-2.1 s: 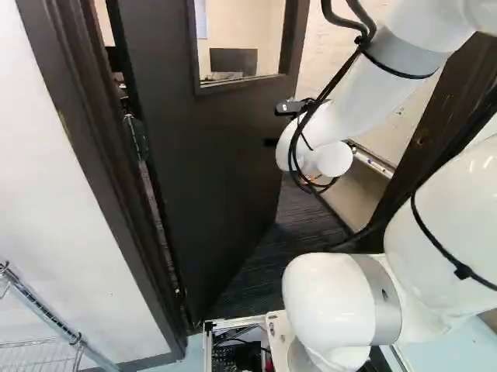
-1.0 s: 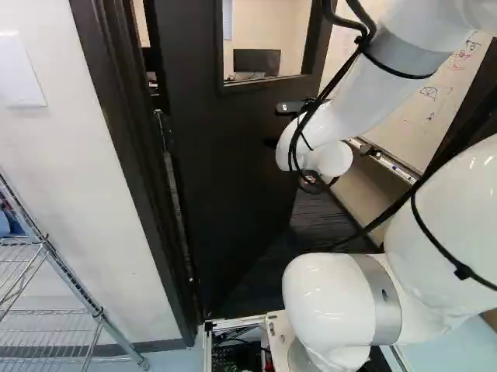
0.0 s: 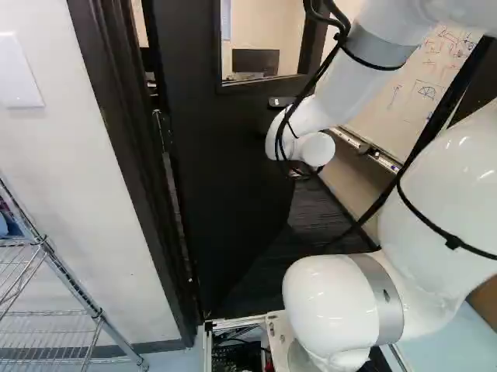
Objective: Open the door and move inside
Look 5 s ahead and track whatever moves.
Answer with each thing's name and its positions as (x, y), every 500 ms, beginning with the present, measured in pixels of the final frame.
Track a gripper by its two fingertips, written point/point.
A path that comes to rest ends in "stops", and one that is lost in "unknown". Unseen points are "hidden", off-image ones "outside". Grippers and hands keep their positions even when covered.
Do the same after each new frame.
dark door with window: (229, 129) (224, 128) (219, 127) (214, 127) (209, 126) (204, 125) (199, 125) (193, 125) (187, 126) (180, 128) (174, 131)
robot's right gripper: (262, 133)/(293, 132) (260, 130)/(290, 132) (255, 128)/(284, 131) (247, 127)/(277, 129) (240, 126)/(269, 128) (233, 125)/(262, 127) (226, 125)/(255, 126) (218, 126)/(247, 125) (209, 126)/(238, 124) (201, 127)/(230, 124) (193, 128)/(222, 123)

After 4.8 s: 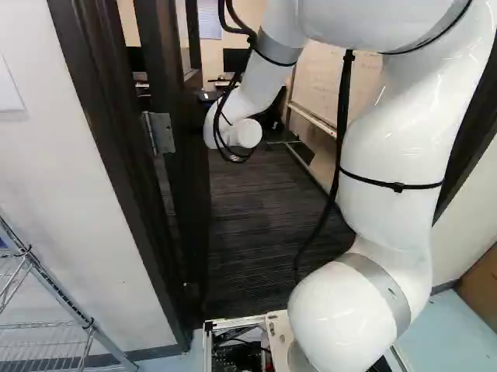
dark door with window: (176, 129) (170, 133) (164, 135) (159, 136) stops
robot's right gripper: (196, 127)/(225, 124) (189, 128)/(218, 123) (182, 128)/(211, 123) (175, 129)/(205, 123) (170, 129)/(200, 123) (175, 129)/(204, 123) (187, 128)/(216, 123) (198, 128)/(227, 124) (208, 129)/(237, 125) (218, 132)/(247, 126) (227, 134)/(256, 127)

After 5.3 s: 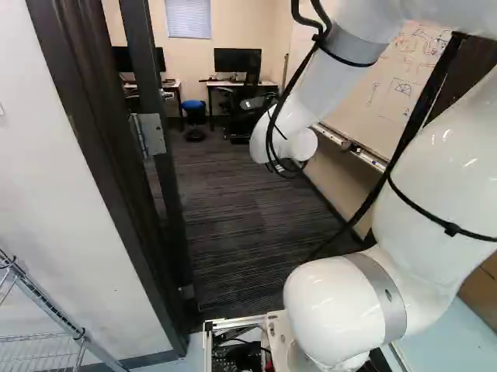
dark door with window: (158, 137) (158, 137) (158, 137) (158, 137) (158, 137) (158, 137) (157, 138) (149, 141) (137, 145) (122, 150) (98, 157)
robot's right gripper: (233, 135)/(262, 128) (245, 137)/(275, 130) (246, 139)/(276, 133) (248, 147)/(280, 143) (253, 160)/(286, 157) (257, 167)/(290, 165) stops

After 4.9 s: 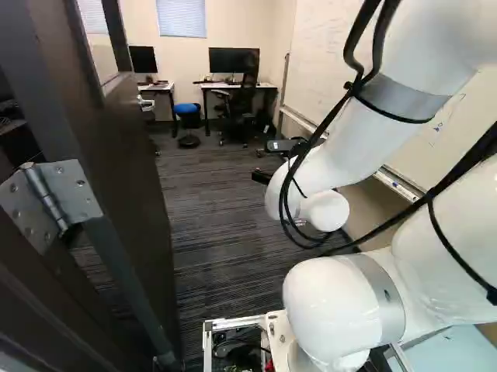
dark door with window: (102, 155) (84, 167) (73, 185) (66, 200) (61, 216) (55, 236) (49, 255) (44, 283) (40, 317) (24, 346) (6, 366)

